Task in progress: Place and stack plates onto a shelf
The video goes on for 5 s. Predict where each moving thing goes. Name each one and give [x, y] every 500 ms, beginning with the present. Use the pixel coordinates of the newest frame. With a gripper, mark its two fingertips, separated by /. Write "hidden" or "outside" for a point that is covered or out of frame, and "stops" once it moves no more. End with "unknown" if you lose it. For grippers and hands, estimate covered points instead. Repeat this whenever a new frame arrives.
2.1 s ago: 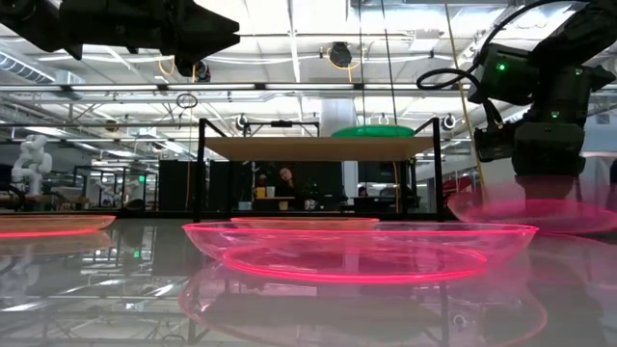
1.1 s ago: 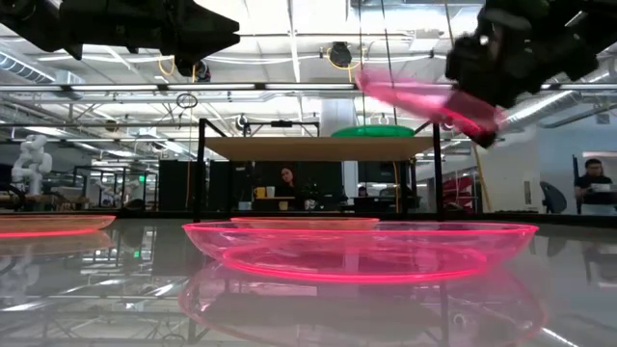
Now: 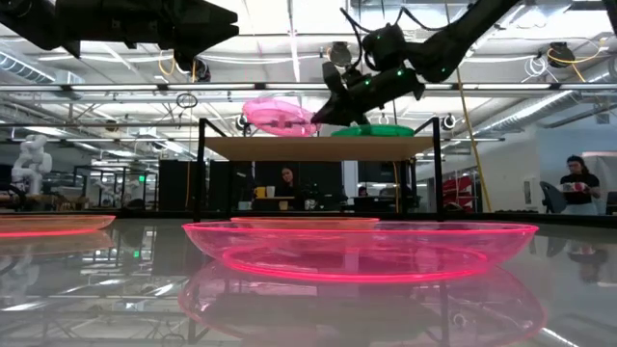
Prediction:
pink translucent plate: [281, 117] [280, 122] [280, 123] [282, 129] [283, 132] stops
robot's left gripper: [239, 29]/[238, 18] [240, 29]/[238, 18] [240, 29]/[238, 18] [240, 29]/[238, 18] [240, 32]/[238, 21] [249, 59]/[249, 50] [309, 77]/[312, 72] [297, 123]/[301, 121] [293, 128]/[298, 126] [274, 121]/[269, 122] [239, 162]/[222, 172]
robot's right gripper: [313, 120]/[313, 120] [311, 129]/[311, 129] [310, 125]/[310, 125] [310, 125]/[311, 127] [306, 105]/[309, 110] [319, 33]/[320, 39] outside [405, 14]/[404, 17] [405, 18]/[404, 21] [411, 58]/[409, 62] [422, 49]/[420, 53]

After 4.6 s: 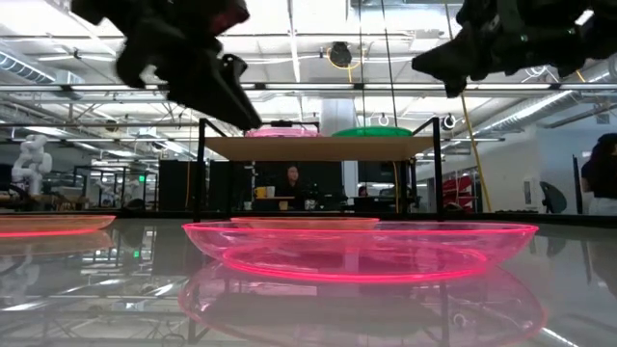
orange translucent plate: [305, 226] [305, 226] [308, 226] [303, 172] [288, 90] [285, 82] [284, 117] [283, 130] stops
robot's left gripper: [261, 124]/[253, 125] [239, 182]/[222, 194] [257, 218]/[243, 233] [257, 226]/[256, 227] [263, 78]/[263, 78] [269, 84]/[269, 84] [271, 114]/[270, 116] [275, 97]/[274, 105] [258, 34]/[264, 33] [238, 26]/[242, 19] [233, 22]/[237, 12]
robot's right gripper: [412, 61]/[411, 64] [422, 50]/[420, 54] [422, 51]/[420, 55] [422, 52]/[420, 55] [422, 51]/[420, 54] [422, 49]/[420, 52] [422, 50]/[420, 54] [422, 50]/[420, 53] [419, 74]/[417, 77] [415, 62]/[414, 66] [420, 54]/[418, 58]

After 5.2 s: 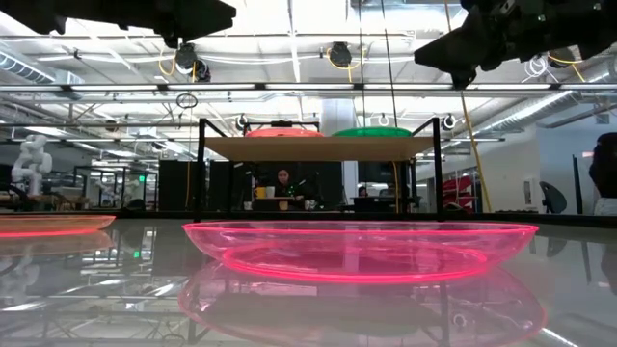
pink translucent plate: [360, 251] [360, 251] [360, 251] [360, 251] [360, 251] [405, 214] [442, 188] [430, 173] [355, 60] [316, 62] [308, 52]
robot's left gripper: [234, 22]/[236, 12] [234, 24]/[237, 14] [234, 27]/[236, 16] [234, 28]/[237, 18] [234, 29]/[236, 19] [234, 31]/[236, 20] [234, 32]/[236, 21] [233, 30]/[236, 18] [233, 27]/[236, 15] [233, 16]/[234, 3] [232, 7]/outside
robot's right gripper: [416, 55]/[415, 59] [395, 59]/[393, 62] [439, 114]/[426, 123] [405, 165]/[389, 181] [395, 210]/[381, 222] [393, 232]/[382, 240] [386, 231]/[386, 232] [366, 116]/[366, 116] [347, 54]/[347, 54] [327, 59]/[327, 59] [327, 53]/[327, 53]

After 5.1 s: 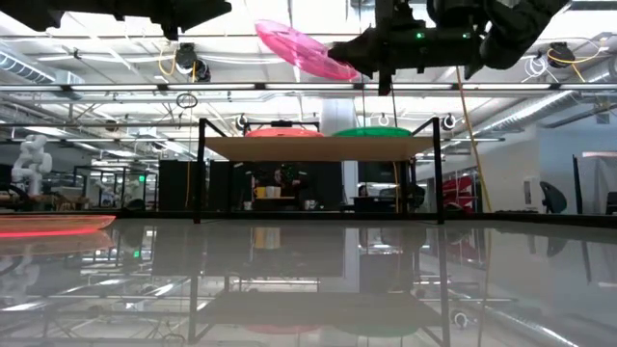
pink translucent plate: [307, 50] [294, 51] [286, 107] [284, 126] [284, 132] stops
orange translucent plate: [40, 226] [40, 226] [40, 226] [40, 226] [40, 226] [40, 226] [40, 226] [40, 226] [40, 226] [40, 226] [62, 201]
robot's left gripper: [232, 6]/outside outside [201, 5]/outside [201, 4]/outside [202, 9]/outside [217, 48]/[216, 39] [189, 103]/[183, 95] [113, 171]/[96, 165] [57, 199]/[41, 207] [32, 219]/[18, 235] [20, 229]/[19, 230]
robot's right gripper: [329, 53]/[329, 53] [320, 48]/[320, 48] [309, 110]/[309, 110] [306, 116]/[308, 118] [301, 75]/[304, 86] [340, 27]/[340, 40] [396, 16]/[391, 31] [404, 28]/[400, 41] [403, 32]/[400, 45] stops

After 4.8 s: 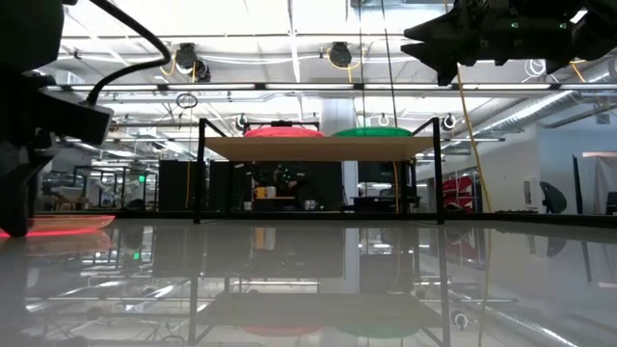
orange translucent plate: [40, 226] [107, 152] [187, 88] [262, 78] [288, 105] [285, 125] [284, 127] stops
robot's left gripper: [25, 228]/[18, 236] [55, 177]/[54, 177] [173, 51]/[173, 51] [251, 74]/[251, 74] [278, 99]/[277, 99] [280, 96]/[278, 99] [294, 86]/[294, 87] [302, 124]/[302, 126] [297, 62]/[297, 62] outside outside
robot's right gripper: [404, 33]/[400, 47] [404, 33]/[400, 47] [404, 33]/[400, 47] [404, 33]/[400, 46] [405, 34]/[400, 47] [405, 34]/[400, 47] [405, 33]/[401, 46] [408, 34]/[404, 48] [415, 24]/[410, 38] [461, 32]/[461, 32] [478, 39]/[478, 39]

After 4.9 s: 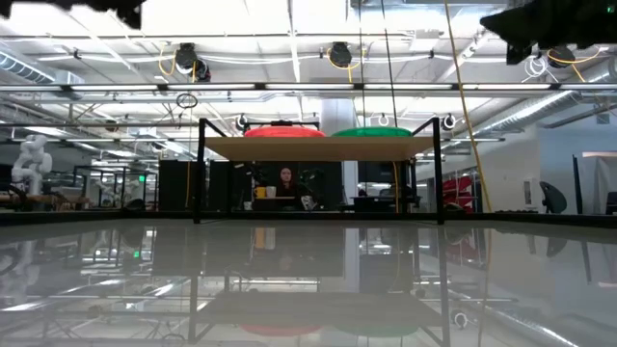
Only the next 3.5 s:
robot's left gripper: outside [141, 12]/[141, 12] [141, 36]/[141, 35] [143, 52]/[142, 51] stops
robot's right gripper: [479, 22]/[479, 22] [473, 72]/[473, 72] [471, 90]/[471, 90] stops

